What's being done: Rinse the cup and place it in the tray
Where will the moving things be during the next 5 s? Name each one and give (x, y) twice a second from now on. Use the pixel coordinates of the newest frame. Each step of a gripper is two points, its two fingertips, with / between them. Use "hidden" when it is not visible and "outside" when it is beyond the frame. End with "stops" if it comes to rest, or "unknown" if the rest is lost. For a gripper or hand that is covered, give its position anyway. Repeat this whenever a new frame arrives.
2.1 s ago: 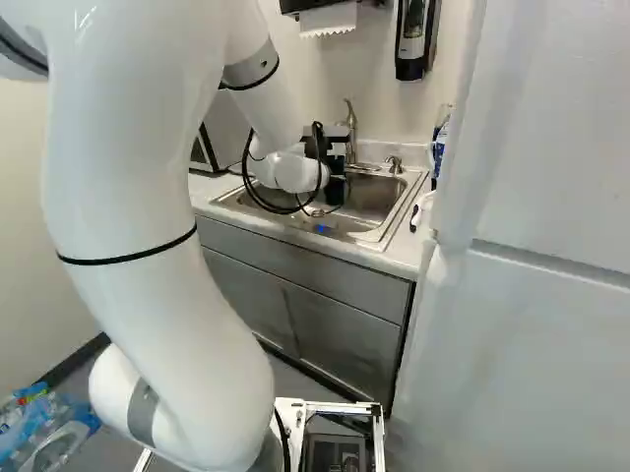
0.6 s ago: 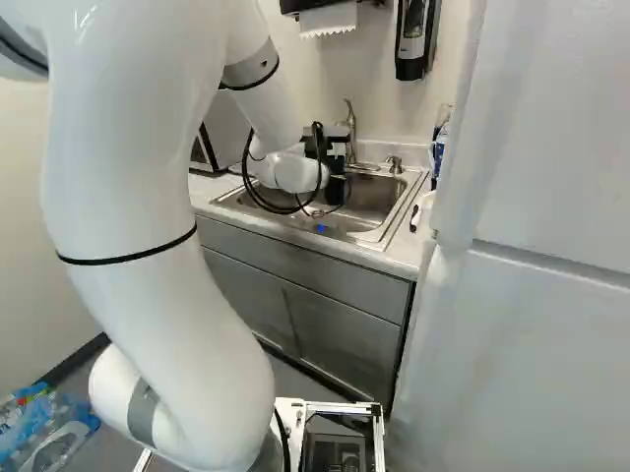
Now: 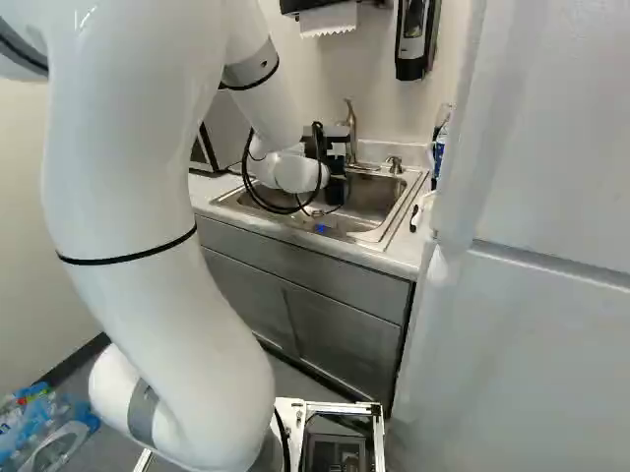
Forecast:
dark blue cup: (334, 180) (334, 180) (334, 180) (334, 180) (334, 180) (334, 180) (334, 180) (334, 180) (326, 180) (312, 175) (298, 168)
black robot gripper: (323, 174)/(345, 177) (323, 174)/(345, 177) (323, 174)/(345, 177) (323, 174)/(345, 177) (323, 174)/(345, 177) (323, 174)/(345, 177) (323, 174)/(345, 177) (323, 174)/(345, 177) (315, 174)/(339, 177) (302, 170)/(326, 172) (288, 163)/(312, 164)

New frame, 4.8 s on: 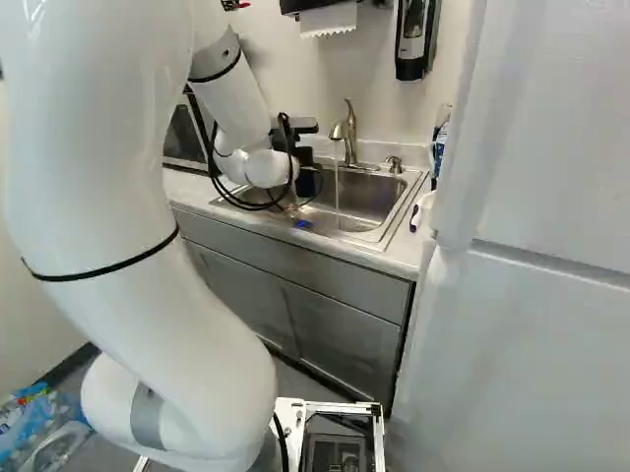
dark blue cup: (303, 172) (290, 162) (287, 154) (282, 144) (280, 135) stops
black robot gripper: (293, 166)/(317, 168) (281, 157)/(304, 158) (278, 148)/(301, 149) (273, 138)/(297, 139) (269, 129)/(295, 130) (266, 124)/(292, 125) (265, 125)/(290, 127) (265, 123)/(290, 130) (268, 122)/(289, 135) (270, 122)/(287, 139) (273, 121)/(284, 142)

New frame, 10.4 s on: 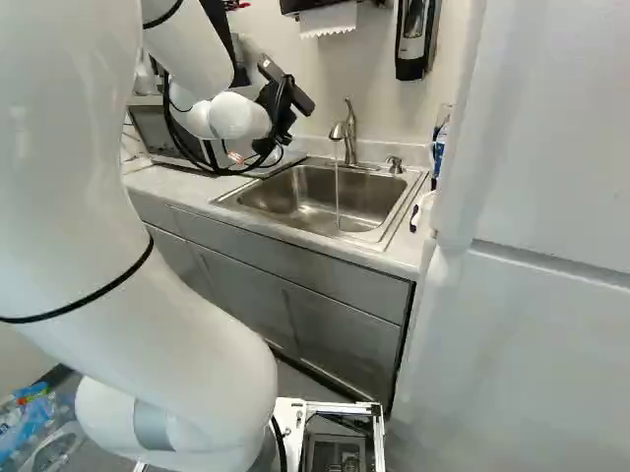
dark blue cup: (277, 132) (277, 131) (277, 131) (275, 131) (273, 130) (267, 129) (266, 136) (265, 140) (264, 144) stops
black robot gripper: (269, 122)/(287, 139) (267, 123)/(289, 134) (266, 124)/(290, 129) (264, 125)/(290, 125) (262, 124)/(287, 124) (256, 123)/(280, 123) (256, 130)/(279, 130) (255, 135)/(277, 135) (254, 139)/(276, 139) (254, 144)/(276, 144) (249, 144)/(281, 143)

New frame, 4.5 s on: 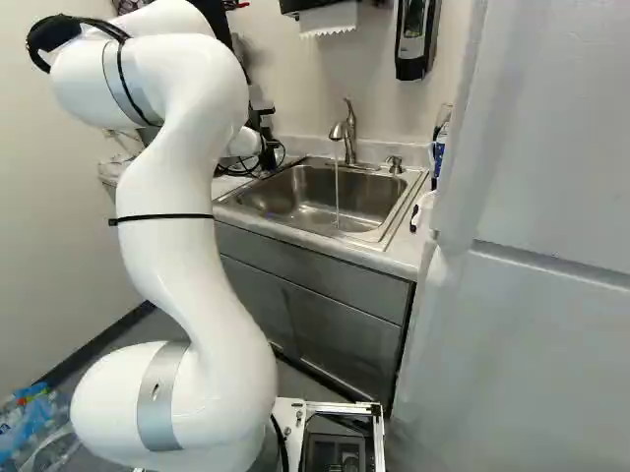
black robot gripper: (254, 144)/(276, 144) (249, 144)/(281, 143) (246, 140)/(283, 139) (245, 132)/(282, 131) (243, 123)/(282, 121) (246, 114)/(285, 113) (252, 106)/(291, 105) (260, 99)/(301, 99) (271, 90)/(311, 91) (283, 82)/(323, 84) (296, 77)/(337, 81)

